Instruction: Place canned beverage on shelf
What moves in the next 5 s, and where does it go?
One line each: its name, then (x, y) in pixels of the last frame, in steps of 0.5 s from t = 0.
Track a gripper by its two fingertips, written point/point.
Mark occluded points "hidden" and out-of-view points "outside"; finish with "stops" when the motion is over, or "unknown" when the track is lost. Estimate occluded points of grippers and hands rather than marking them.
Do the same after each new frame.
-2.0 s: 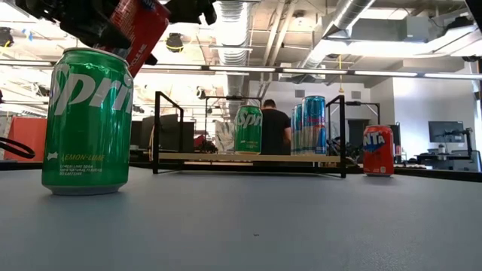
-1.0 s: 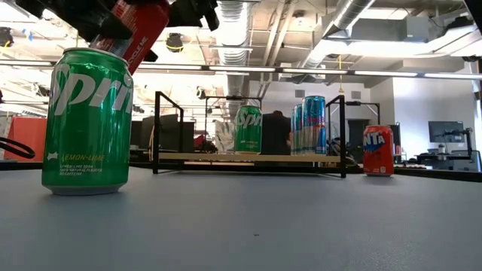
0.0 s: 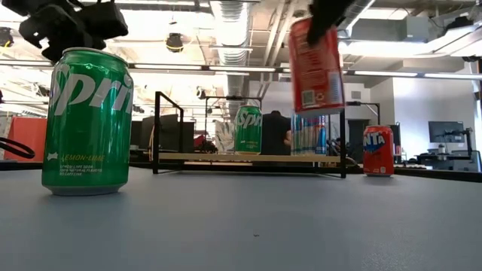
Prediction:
red strawberry Fanta can: (317, 66) (391, 134) (406, 137) (421, 140) (427, 142) stops
green Sprite can: (88, 122) (88, 122) (88, 122) (88, 122) (88, 122) (88, 122) (88, 122) (88, 122) (88, 122) (98, 112) (149, 62)
robot's left gripper: (128, 99)/(110, 88) (134, 93)/(117, 81) (134, 93)/(117, 81) (133, 93)/(115, 78) (123, 94)/(102, 72) (90, 90)/(47, 63) (80, 149)/(53, 144) (82, 148)/(52, 143) stops
robot's right gripper: (309, 46)/(307, 56) (380, 111)/(381, 114) (410, 121)/(415, 124) (405, 119)/(417, 125) (361, 64)/(371, 78) outside outside/(139, 13) outside/(112, 37) (57, 52)/(111, 81) (50, 88)/(102, 105) (110, 29)/(135, 46)

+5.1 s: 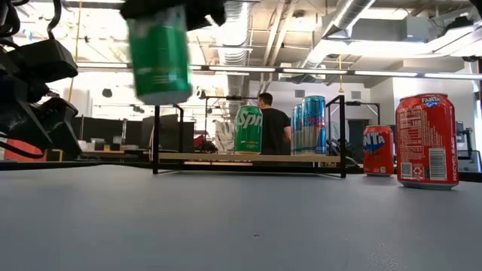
green Sprite can: (159, 52) (240, 94) (249, 123) (250, 124) stops
robot's right gripper: (133, 21)/(152, 36) (219, 82)/(229, 84) (233, 105)/(242, 108) (236, 110)/(245, 113) (239, 110)/(248, 114) (240, 113)/(249, 118) (237, 110)/(249, 115) (236, 108)/(250, 114) (228, 85)/(240, 93) (236, 79)/(239, 81) (254, 116)/(254, 116)

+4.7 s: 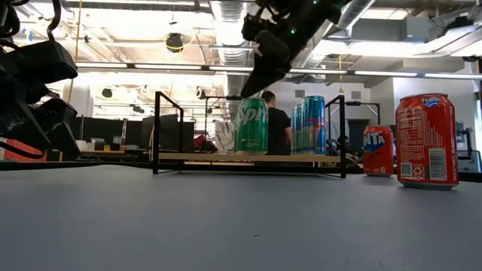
red strawberry Fanta can: (427, 142) (427, 142) (427, 142) (427, 142) (427, 142) (427, 142) (427, 142) (428, 142) (423, 140) (386, 132) (346, 126)
robot's right gripper: (242, 96)/(243, 96) (253, 117)/(253, 117) (255, 118)/(255, 118) (276, 71)/(276, 71) (385, 54)/(385, 54) (405, 62)/(409, 68) (423, 84)/(414, 88) (441, 118)/(428, 120) (444, 123)/(435, 123) (438, 123)/(431, 124) (358, 97)/(349, 109)

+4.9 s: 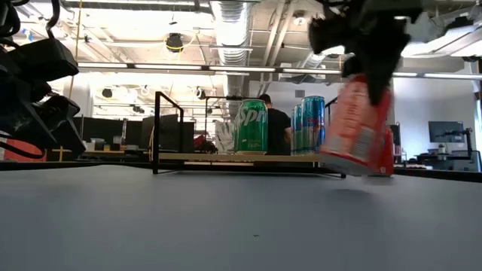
red strawberry Fanta can: (357, 125) (303, 129) (249, 134) (239, 135) (238, 135) (235, 135) (233, 135) stops
robot's left gripper: (84, 147)/(55, 143) (84, 147)/(56, 142) (82, 148)/(53, 143) (84, 147)/(56, 142) (85, 145)/(58, 138) (91, 138)/(66, 129) (94, 136)/(68, 127) (94, 136)/(68, 127) (95, 133)/(70, 121) (120, 105)/(99, 91) (158, 130)/(158, 129)
robot's right gripper: (373, 103)/(365, 114) (297, 93)/(288, 100) (264, 122)/(246, 117) (257, 124)/(241, 117) (256, 123)/(241, 116) (247, 119)/(233, 112) (259, 118)/(246, 114) (272, 118)/(252, 114) (269, 91)/(259, 92) (342, 77)/(337, 80) (262, 129)/(262, 129)

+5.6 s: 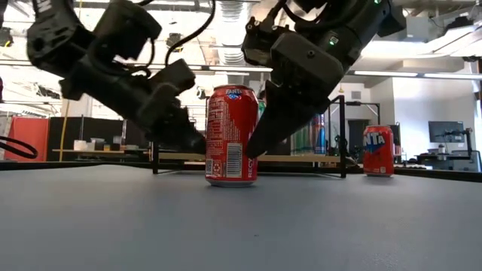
red strawberry Fanta can: (231, 135) (235, 135) (239, 135) (237, 135) (234, 136) (224, 136) (223, 137) (222, 137) (220, 137) stops
robot's left gripper: (215, 151)/(215, 151) (215, 159)/(215, 159) (188, 176)/(188, 176) (218, 165)/(218, 165) (219, 164)/(219, 164) (188, 182)/(188, 182) (183, 142)/(183, 142) (205, 154)/(205, 154) (190, 163)/(190, 163) (171, 149)/(171, 149) (177, 79)/(177, 79)
robot's right gripper: (247, 155)/(247, 155) (260, 166)/(260, 166) (288, 168)/(288, 168) (249, 138)/(249, 138) (252, 150)/(252, 150) (259, 161)/(259, 161) (268, 164)/(268, 164) (245, 148)/(245, 148) (243, 150)/(243, 150) (272, 166)/(272, 166) (289, 150)/(289, 150)

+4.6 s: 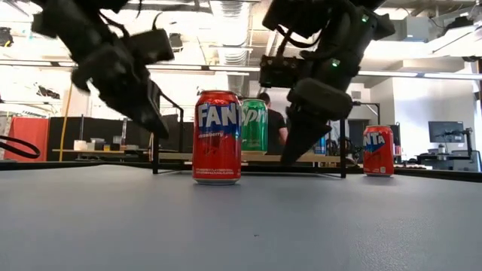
red strawberry Fanta can: (217, 138) (217, 138) (217, 138) (217, 138) (217, 138) (217, 138) (217, 138) (217, 138) (217, 138) (218, 126) (218, 81)
robot's left gripper: (168, 133)/(168, 133) (182, 69)/(182, 69) (225, 35)/(225, 32) (250, 40)/(257, 9) (241, 78)/(255, 52) (225, 94)/(241, 73) (219, 109)/(235, 91) (218, 131)/(235, 118) (217, 127)/(232, 112) (210, 118)/(220, 104) (216, 76)/(224, 64)
robot's right gripper: (280, 167)/(280, 167) (287, 140)/(287, 140) (309, 132)/(309, 132) (312, 132)/(312, 132) stops

